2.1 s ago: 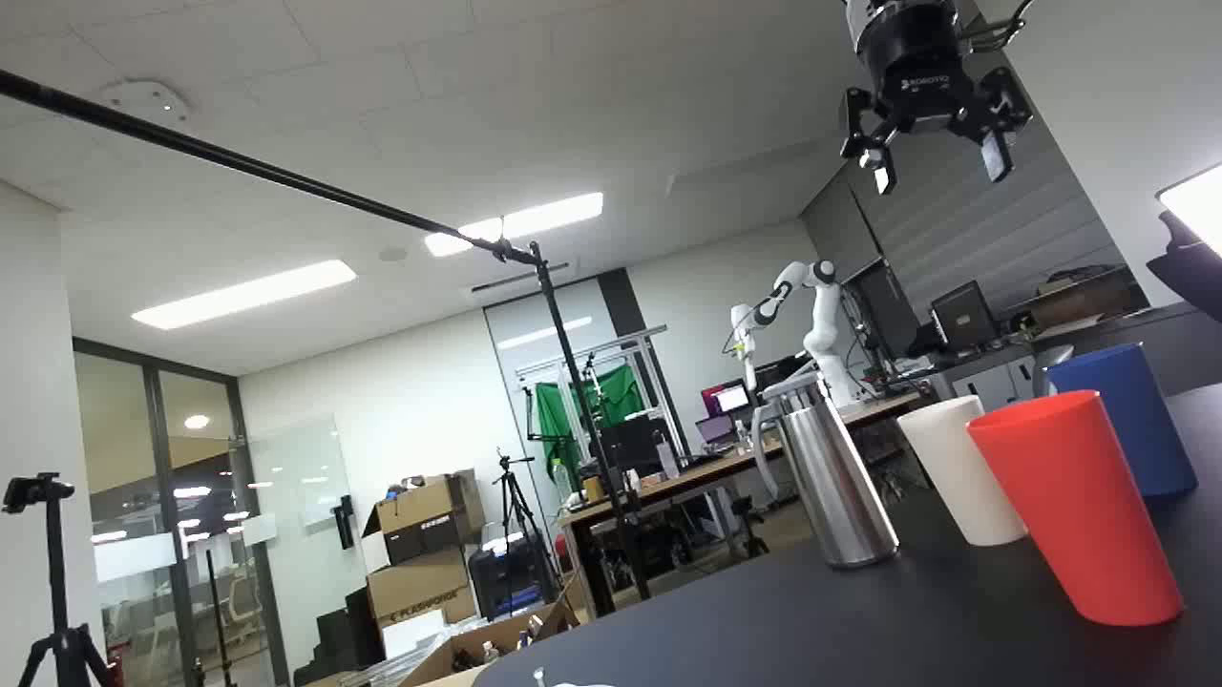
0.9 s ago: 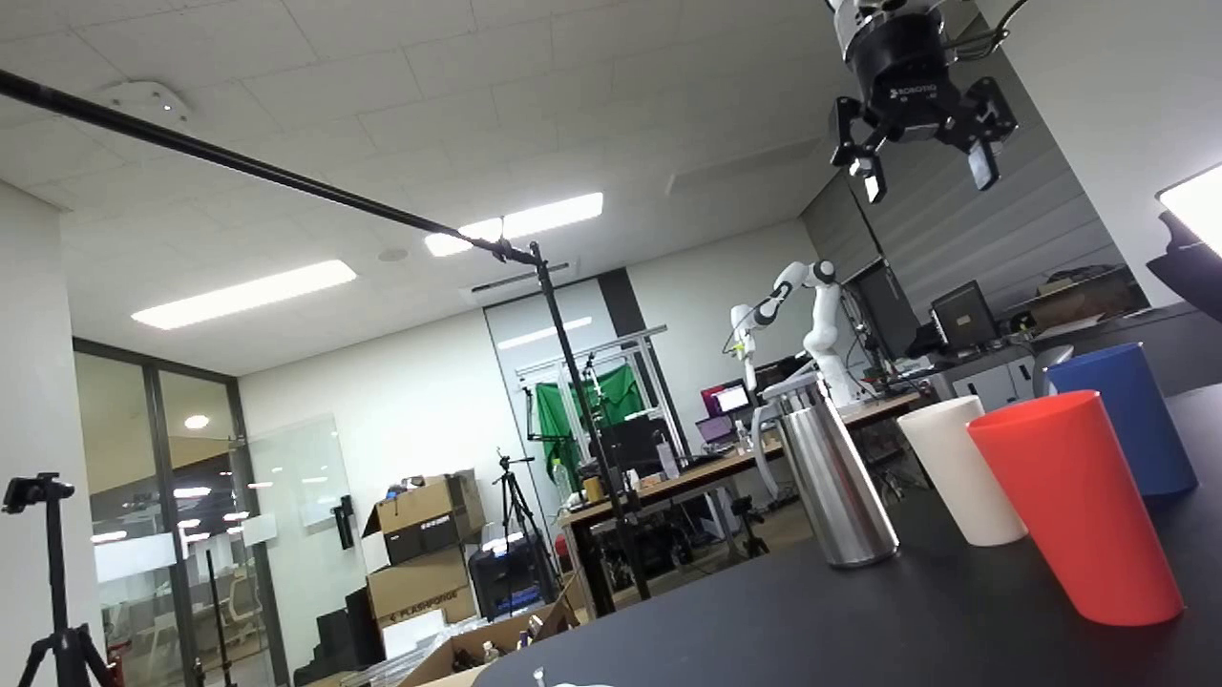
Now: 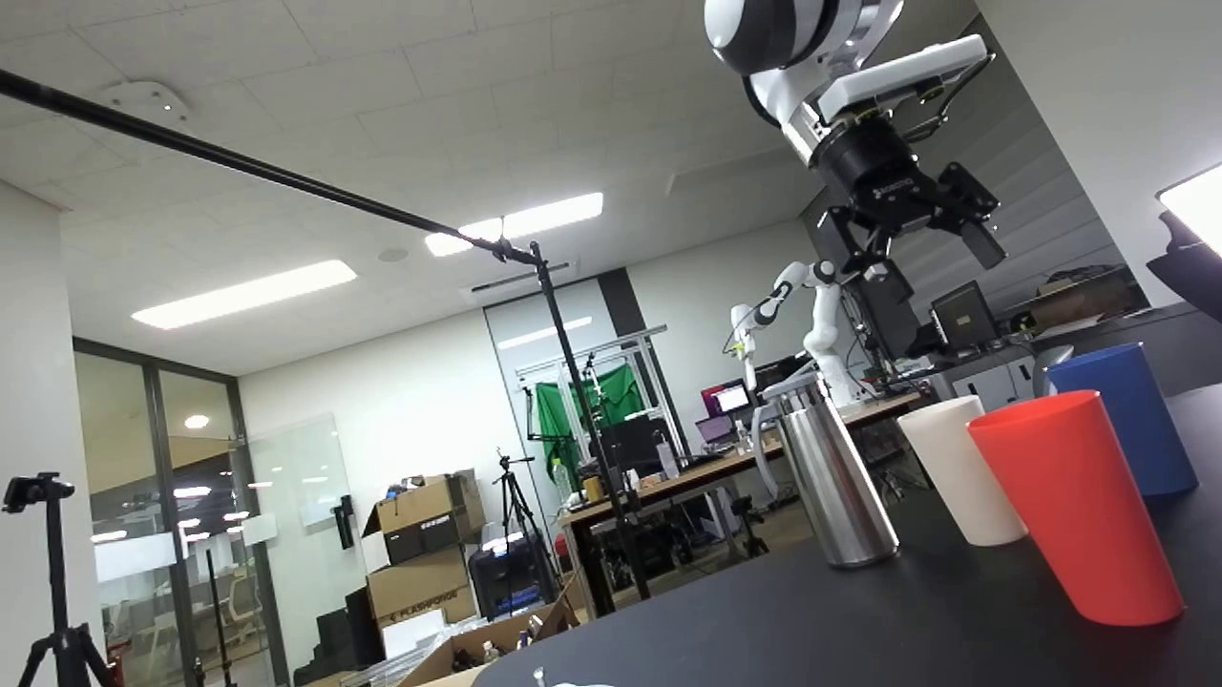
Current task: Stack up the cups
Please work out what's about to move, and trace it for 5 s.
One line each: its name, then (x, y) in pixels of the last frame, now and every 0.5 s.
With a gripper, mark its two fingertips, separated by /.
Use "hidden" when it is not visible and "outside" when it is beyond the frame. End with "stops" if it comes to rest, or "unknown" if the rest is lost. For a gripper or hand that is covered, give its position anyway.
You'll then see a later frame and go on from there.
red plastic cup: (1079, 506) (1079, 506) (1079, 506) (1079, 506) (1079, 506) (1079, 506) (1079, 506) (1071, 495) (1030, 442) (989, 390) (948, 341)
gripper: (991, 266)/(908, 299) (1020, 304)/(939, 342) (1060, 303)/(977, 345) (1060, 306)/(977, 347) (1071, 338)/(984, 380) (1083, 370)/(992, 410) (1116, 379)/(1018, 419) (1128, 417)/(1069, 441) (1097, 427)/(1092, 429) (1028, 348)/(1026, 349) (962, 290)/(960, 291)

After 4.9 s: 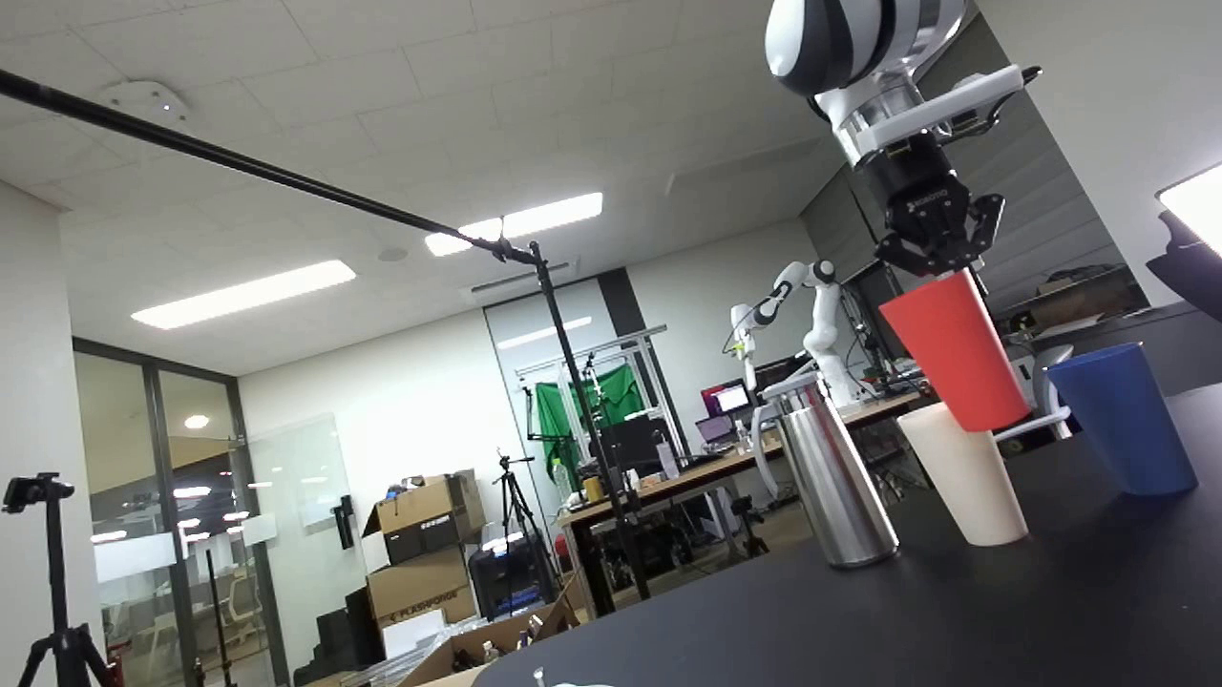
red plastic cup: (959, 351) (919, 315) (904, 317) (908, 346) (920, 379) (933, 414) (952, 434) (960, 445) (965, 453) stops
gripper: (976, 301)/(974, 302) (938, 269)/(936, 270) (922, 274)/(920, 275) (925, 303)/(923, 304) (935, 339)/(933, 339) (946, 373)/(944, 373) (968, 391)/(966, 392) (983, 375)/(946, 389) (1031, 281)/(956, 314) (1149, 248)/(1059, 284) (1198, 300)/(1103, 332)

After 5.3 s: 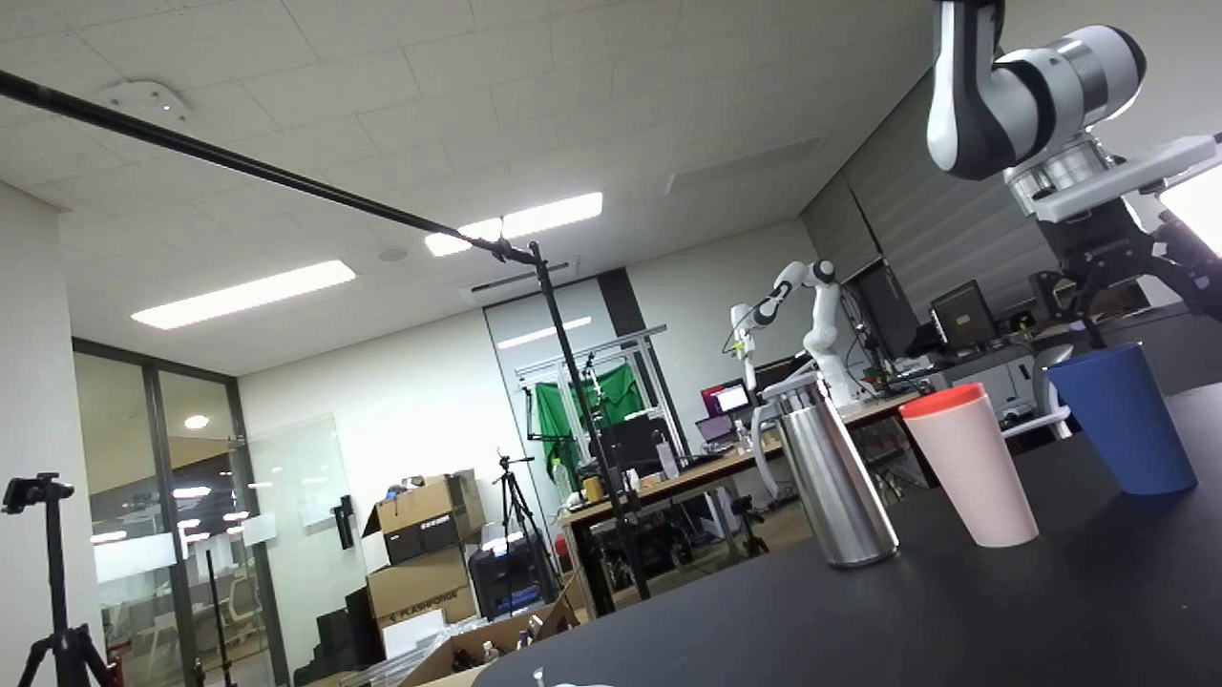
blue plastic cup: (1123, 420) (1124, 416) (1126, 412) (1079, 383) (996, 333) (944, 294) (918, 287) (902, 302) (907, 323) (914, 345) (932, 381)
gripper: (1199, 316)/(1105, 347) (1209, 355)/(1136, 378) (1165, 365)/(1144, 372) (1107, 329)/(1105, 330) (992, 285)/(990, 286) (948, 237)/(946, 238) (922, 236)/(920, 237) (909, 251)/(906, 252) (916, 274)/(914, 275) (930, 299)/(928, 299) (948, 330)/(946, 331)

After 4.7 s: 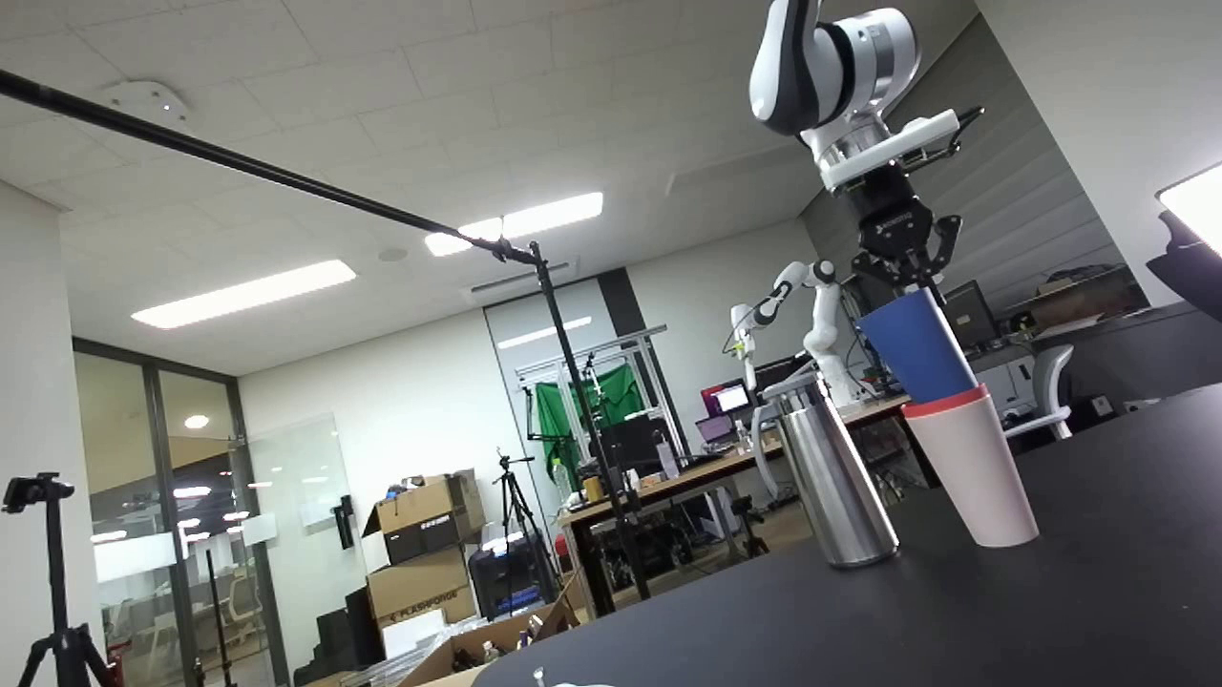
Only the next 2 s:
blue plastic cup: (922, 357) (941, 401) (952, 430) (965, 441) (968, 443)
gripper: (937, 310)/(935, 310) (955, 352)/(953, 353) (963, 383)/(961, 384) (967, 359)/(931, 373) (976, 276)/(904, 304)

